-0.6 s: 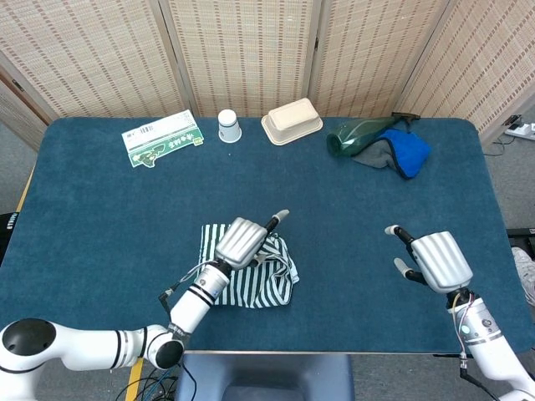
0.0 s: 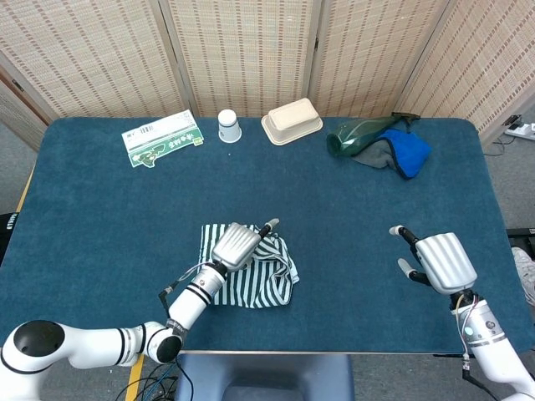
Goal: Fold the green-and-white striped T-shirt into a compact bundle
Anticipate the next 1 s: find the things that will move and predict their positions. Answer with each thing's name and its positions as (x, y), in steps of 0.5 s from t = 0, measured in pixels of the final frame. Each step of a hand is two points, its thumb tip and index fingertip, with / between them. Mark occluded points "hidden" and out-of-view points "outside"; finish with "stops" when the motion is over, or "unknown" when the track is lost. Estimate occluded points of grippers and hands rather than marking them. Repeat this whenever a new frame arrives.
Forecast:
left robot hand: (250, 263)/(278, 221) (270, 243)/(290, 195) (237, 231)/(250, 184)

